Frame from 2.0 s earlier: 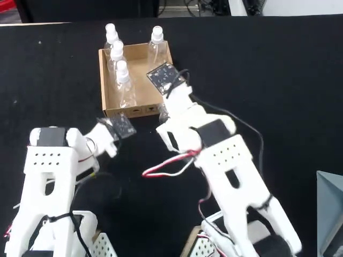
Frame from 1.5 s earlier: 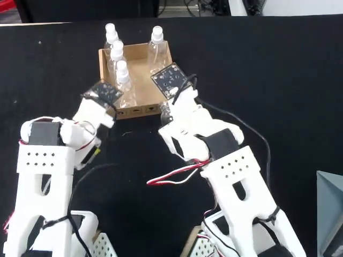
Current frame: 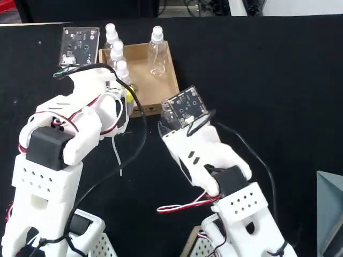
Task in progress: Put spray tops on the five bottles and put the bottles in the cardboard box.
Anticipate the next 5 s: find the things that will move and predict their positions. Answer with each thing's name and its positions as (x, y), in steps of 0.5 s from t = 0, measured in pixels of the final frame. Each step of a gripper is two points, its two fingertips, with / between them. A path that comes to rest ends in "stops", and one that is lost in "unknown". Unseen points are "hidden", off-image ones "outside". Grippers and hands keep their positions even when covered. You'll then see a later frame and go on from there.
clear plastic bottle: (170, 116) (169, 114) (173, 115) (170, 119) (164, 124) (149, 138) (141, 147) (137, 152) stops
white spray top with tube: (112, 106) (104, 104) (86, 107) (72, 111) (68, 108) (60, 110) (53, 116) (57, 118) (59, 117) (67, 117) (80, 120)
left gripper: (113, 88)/(127, 87) (102, 89)/(116, 88) (79, 91)/(95, 86) (62, 95)/(77, 88) (57, 94)/(72, 85) (49, 95)/(62, 86) (40, 99)/(53, 91) (46, 100)/(58, 93) (49, 98)/(60, 92) (58, 99)/(69, 93) (71, 101)/(84, 96)
right gripper: (159, 119)/(175, 110) (158, 117)/(175, 108) (159, 117)/(178, 104) (156, 123)/(175, 108) (150, 129)/(169, 111) (137, 143)/(154, 123) (128, 151)/(144, 130) (124, 155)/(139, 134) stops

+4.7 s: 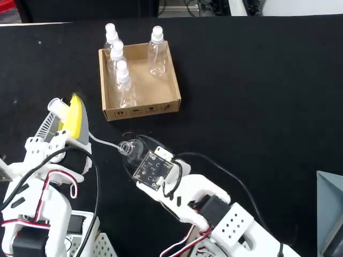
white spray top with tube: (71, 118) (85, 121) (99, 124) (107, 127) (114, 130) (118, 132) (120, 134) (121, 137) (122, 139) (123, 141) (125, 141)
left gripper: (62, 99)/(74, 94) (77, 103)/(90, 98) (92, 107)/(106, 102) (102, 110)/(116, 107) (109, 114)/(125, 111) (113, 113)/(128, 111) (115, 110)/(130, 111) (116, 110)/(138, 111) (107, 112)/(129, 112) (99, 115)/(121, 113) (90, 116)/(113, 113)

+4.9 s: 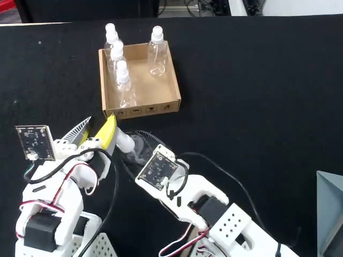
clear plastic bottle: (139, 151) (141, 148) (142, 145) (144, 144) (144, 145) (145, 146) (146, 144) (148, 137) (152, 123) (157, 104) (157, 90)
white spray top with tube: (124, 142) (129, 137) (135, 132) (137, 131) (137, 131) (138, 133) (140, 130) (144, 122) (148, 106) (155, 84) (157, 68)
left gripper: (92, 116)/(114, 114) (85, 117)/(107, 113) (78, 117)/(100, 112) (89, 118)/(111, 116) (107, 120)/(129, 121) (108, 121)/(130, 123) (100, 121)/(121, 121) (85, 120)/(106, 117) (82, 121)/(102, 118) stops
right gripper: (121, 155)/(135, 131) (123, 150)/(139, 128) (125, 146)/(143, 126) (126, 145)/(144, 126) (126, 146)/(144, 126) (126, 146)/(144, 127) (127, 143)/(147, 125) (129, 135)/(151, 117) (132, 120)/(156, 103) (139, 100)/(163, 86) (141, 85)/(165, 75)

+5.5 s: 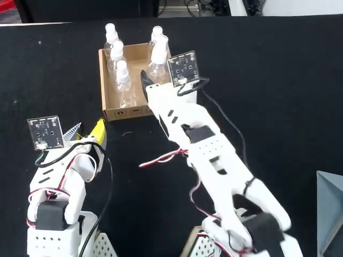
white spray top with tube: (160, 52) (161, 50) (162, 49) (161, 54) (160, 60) (161, 60) (162, 59) stops
right gripper: (143, 70)/(167, 64) (145, 65)/(168, 61) (146, 62)/(169, 59) (146, 67)/(169, 62) (146, 71)/(168, 66) (147, 71)/(169, 66) (148, 71)/(170, 66) (148, 70)/(170, 65) (148, 71)/(179, 65) (149, 73)/(186, 66) (150, 76)/(188, 68)

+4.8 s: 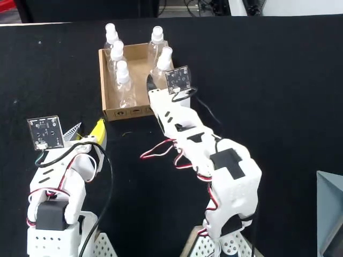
right gripper: (150, 74)/(187, 66) (150, 78)/(188, 70) (153, 79)/(191, 71) (156, 81)/(196, 72) (158, 80)/(199, 71) (159, 79)/(203, 70) (159, 79)/(193, 69) (161, 80)/(186, 71) (166, 83)/(184, 76) (171, 87)/(185, 81) (177, 90)/(185, 86)

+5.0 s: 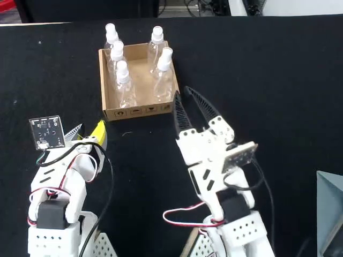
left gripper: (83, 123)/(103, 120) (83, 122)/(98, 119) (82, 121)/(94, 119) (81, 121)/(86, 120) (79, 121)/(84, 120) (82, 124)/(86, 124) (84, 128)/(88, 128) (86, 132)/(90, 132) (87, 135)/(92, 135) (89, 138)/(93, 138) (91, 140)/(95, 140)
right gripper: (177, 90)/(185, 86) (179, 96)/(187, 91) (179, 97)/(188, 92) (179, 97)/(188, 92) (179, 97)/(187, 92) (178, 99)/(187, 94) (178, 101)/(186, 95) (178, 106)/(186, 100) (182, 125)/(190, 120) (186, 143)/(193, 139) (190, 162)/(196, 158)

